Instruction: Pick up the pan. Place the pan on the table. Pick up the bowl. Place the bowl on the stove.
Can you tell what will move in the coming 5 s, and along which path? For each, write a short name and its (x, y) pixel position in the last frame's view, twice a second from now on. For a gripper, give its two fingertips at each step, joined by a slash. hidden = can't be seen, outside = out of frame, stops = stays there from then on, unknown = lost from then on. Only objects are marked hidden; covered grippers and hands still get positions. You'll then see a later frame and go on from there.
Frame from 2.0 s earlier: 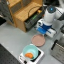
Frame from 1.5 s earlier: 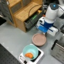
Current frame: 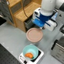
pink pan with white handle: (35, 34) (36, 31) (33, 29) (28, 28) (21, 28) (14, 29) (11, 32) (9, 34) (10, 36) (11, 38) (11, 40)
gripper: (41, 27)/(43, 28) (41, 24)/(43, 26) (41, 21)/(43, 22) (38, 20)/(40, 21) (27, 19)/(29, 20) (22, 21)/(24, 22) (16, 23)/(17, 24) (14, 25)/(16, 26) (15, 28)/(17, 29) (16, 30)/(17, 31) (16, 32)/(18, 33)

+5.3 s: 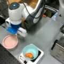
pink pan with white handle: (12, 41) (12, 42) (13, 43) (14, 43) (15, 44) (15, 44) (15, 44) stops
gripper: (16, 33)/(18, 34) (17, 34)/(19, 35) (18, 36)/(19, 37) (19, 36)/(21, 37) (20, 37)/(21, 38) (20, 37)/(21, 38) (19, 37)/(22, 39) (18, 36)/(23, 40) (17, 35)/(23, 40) (17, 33)/(23, 37) (19, 28)/(26, 33)

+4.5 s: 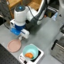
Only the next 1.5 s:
gripper: (17, 33)/(23, 37) (19, 28)/(26, 33) (24, 25)/(31, 30) (29, 20)/(37, 25)

